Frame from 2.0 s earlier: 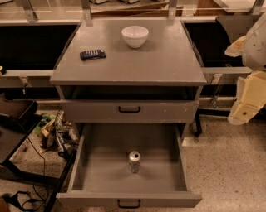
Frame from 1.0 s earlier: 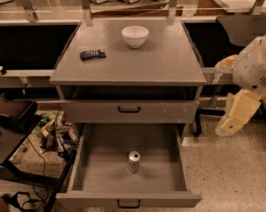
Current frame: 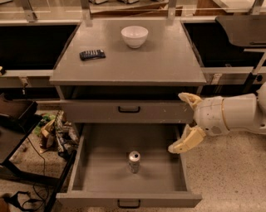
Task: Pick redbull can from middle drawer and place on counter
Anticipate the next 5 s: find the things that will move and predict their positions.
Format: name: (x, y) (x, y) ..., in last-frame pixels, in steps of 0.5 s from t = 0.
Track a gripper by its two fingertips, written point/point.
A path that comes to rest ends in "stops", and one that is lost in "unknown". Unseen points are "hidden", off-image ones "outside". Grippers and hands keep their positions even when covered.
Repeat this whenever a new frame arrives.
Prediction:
robot gripper with yellow fingers: (179, 95)/(169, 150) (180, 100)/(168, 153) (176, 115)/(162, 161) (171, 125)/(159, 167) (164, 129)/(155, 169) (159, 129)/(152, 168) (150, 130)/(146, 168) (144, 132)/(143, 169) (142, 134)/(142, 171) (142, 137)/(143, 174) (142, 139)/(143, 175)

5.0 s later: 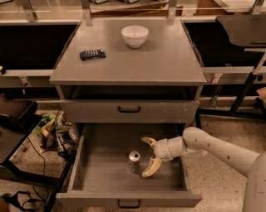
silver Red Bull can: (134, 162) (134, 162) (134, 161) (132, 159) (131, 158) (132, 148) (133, 132) (136, 107) (148, 78) (162, 56) (173, 48)
robot gripper with yellow fingers: (142, 139)/(143, 175) (137, 140)/(138, 170) (133, 147)/(133, 164) (129, 149)/(130, 163) (128, 149)/(129, 162) (129, 138)/(129, 151) (131, 120)/(130, 134) (135, 93)/(131, 108) (148, 63)/(142, 77) (162, 41)/(155, 53) (172, 35)/(165, 45)

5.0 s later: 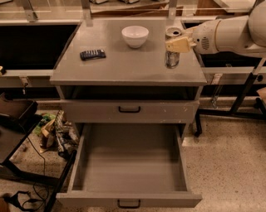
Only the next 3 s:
silver Red Bull can: (173, 48) (174, 51) (175, 55) (175, 55) (175, 55) stops
robot gripper with yellow fingers: (172, 35)/(165, 45) (173, 40)/(167, 48) (174, 45)/(168, 52) (174, 45)/(168, 52) (175, 44)/(168, 55) (176, 39)/(164, 59) (175, 36)/(162, 59)

